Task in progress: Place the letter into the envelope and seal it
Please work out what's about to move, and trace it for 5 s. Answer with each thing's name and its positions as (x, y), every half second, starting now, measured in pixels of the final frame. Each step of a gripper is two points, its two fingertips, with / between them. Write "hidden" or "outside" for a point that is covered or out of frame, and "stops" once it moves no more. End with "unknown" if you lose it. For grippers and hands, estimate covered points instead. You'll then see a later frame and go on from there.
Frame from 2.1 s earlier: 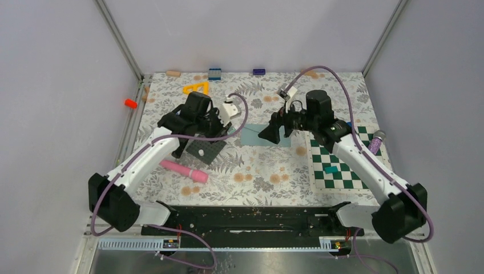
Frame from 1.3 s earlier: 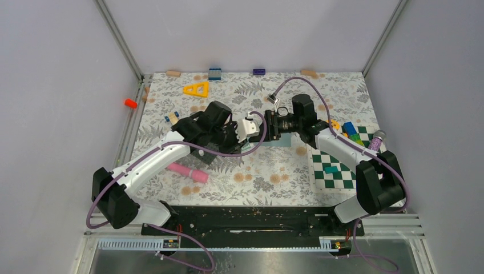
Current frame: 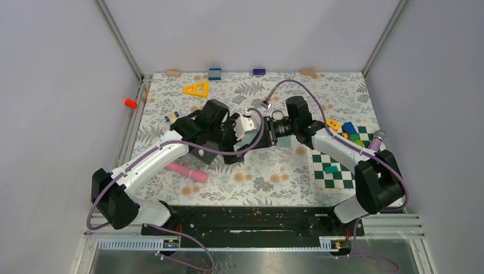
robot's left gripper: (238, 138)/(244, 160) (244, 132)/(248, 146) (246, 135)/(249, 142) (247, 137)/(248, 141) (246, 138)/(247, 140) (246, 142)/(247, 145) stops
robot's right gripper: (248, 148)/(249, 147) (251, 140)/(251, 139) (251, 139)/(251, 138) (253, 136)/(253, 136) (253, 138)/(254, 136) (256, 135)/(258, 135) (255, 137)/(257, 139) (255, 139)/(255, 141) stops

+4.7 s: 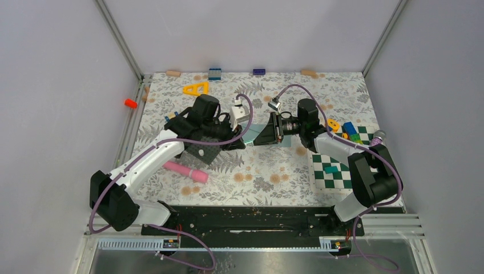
robot's right gripper: (253, 142)/(254, 143) (254, 141)/(254, 142) (258, 148)/(257, 146) (260, 157)/(261, 146) (257, 144)/(261, 146) (256, 142)/(258, 144) (254, 148)/(255, 149) stops

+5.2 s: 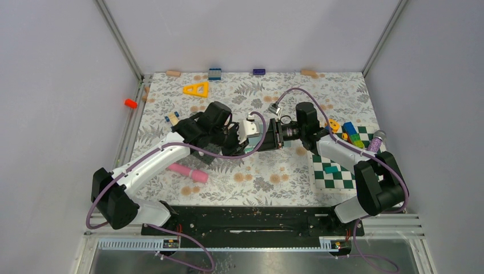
green and white glue stick: (251, 149) (251, 151) (252, 156) (250, 150) (250, 144) (253, 144) (255, 146) (255, 147) (255, 153) (256, 163) (253, 161)
robot's left gripper: (245, 151)/(245, 155) (245, 152)/(246, 156) (250, 159)/(250, 162) (246, 155)/(246, 157) (242, 146)/(244, 150) (243, 144)/(245, 148) (246, 149)/(248, 153) (246, 149)/(247, 153) (247, 151)/(248, 155) (251, 166)/(251, 170) (249, 168)/(249, 172)
robot's right gripper: (254, 149)/(255, 149) (255, 151)/(256, 150) (259, 158)/(259, 154) (260, 165)/(261, 150) (258, 143)/(261, 144) (257, 142)/(259, 144) (257, 142)/(258, 144) (255, 147)/(257, 148) (256, 149)/(257, 150) (262, 166)/(262, 163) (264, 176)/(264, 159)

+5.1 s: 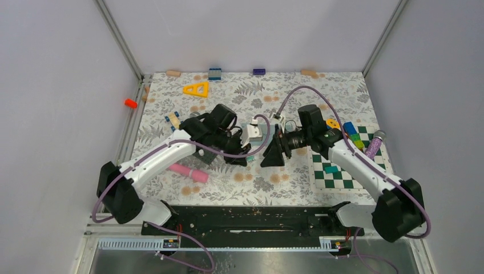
green and white glue stick: (251, 158) hidden hidden hidden hidden hidden hidden hidden (257, 160) (256, 165) (254, 172)
robot's left gripper: (247, 161)/(247, 165) (246, 153)/(247, 157) (246, 150)/(247, 155) (248, 154)/(249, 158) (247, 154)/(248, 158) (248, 154)/(248, 158) (248, 154)/(249, 158) (248, 154)/(248, 158) (248, 156)/(249, 160) (251, 168)/(251, 172) (250, 175)/(249, 178)
robot's right gripper: (261, 165)/(263, 155) (256, 148)/(259, 149) (256, 151)/(260, 153) (257, 151)/(259, 152) (257, 151)/(260, 152) (257, 151)/(259, 152) (257, 150)/(260, 151) (258, 152)/(260, 152) (259, 154)/(260, 155) (262, 167)/(263, 164) (264, 176)/(264, 162)

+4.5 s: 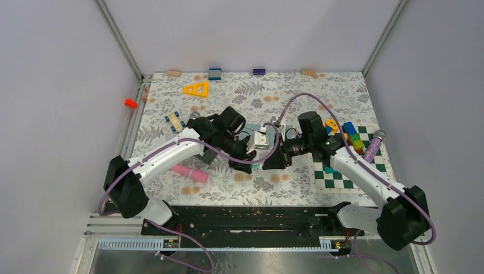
robot's left gripper: (251, 169)/(251, 172) (250, 175)/(249, 178) (247, 155)/(248, 159) (245, 146)/(246, 150) (247, 148)/(249, 152) (248, 149)/(249, 153) (248, 150)/(249, 154) (251, 166)/(251, 170) (251, 174)/(251, 178) (252, 168)/(252, 171) (252, 168)/(252, 171)
robot's right gripper: (263, 167)/(263, 165) (264, 176)/(265, 162) (265, 153)/(270, 150) (260, 142)/(264, 145) (259, 141)/(262, 144) (257, 144)/(260, 147) (258, 147)/(259, 148) (260, 162)/(261, 161) (259, 167)/(262, 159) (257, 169)/(259, 162) (255, 167)/(257, 162)

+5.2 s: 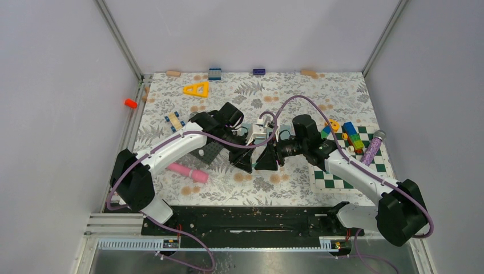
green and white glue stick: (255, 165) (255, 166) (253, 169) (253, 170) (254, 167) (256, 165) (256, 165) (255, 164) (255, 160) (255, 150) (254, 128)
small white cap: (201, 152) (201, 152) (201, 152) (201, 152) hidden hidden hidden hidden hidden hidden (243, 121)
robot's left gripper: (252, 169)/(252, 171) (252, 169)/(252, 172) (250, 166)/(251, 175) (222, 135)/(231, 152) (196, 144)/(207, 158) (200, 148)/(205, 155) (200, 148)/(204, 153) (200, 151)/(203, 155) (201, 149)/(203, 152) (222, 124)/(224, 127) (238, 119)/(240, 120)
robot's right gripper: (255, 168)/(256, 162) (254, 168)/(256, 162) (255, 167)/(255, 164) (257, 169)/(257, 166) (259, 165)/(260, 162) (260, 163)/(261, 160) (260, 163)/(261, 160) (260, 163)/(261, 160) (260, 162)/(261, 160) (259, 144)/(260, 141) (260, 121)/(261, 120)

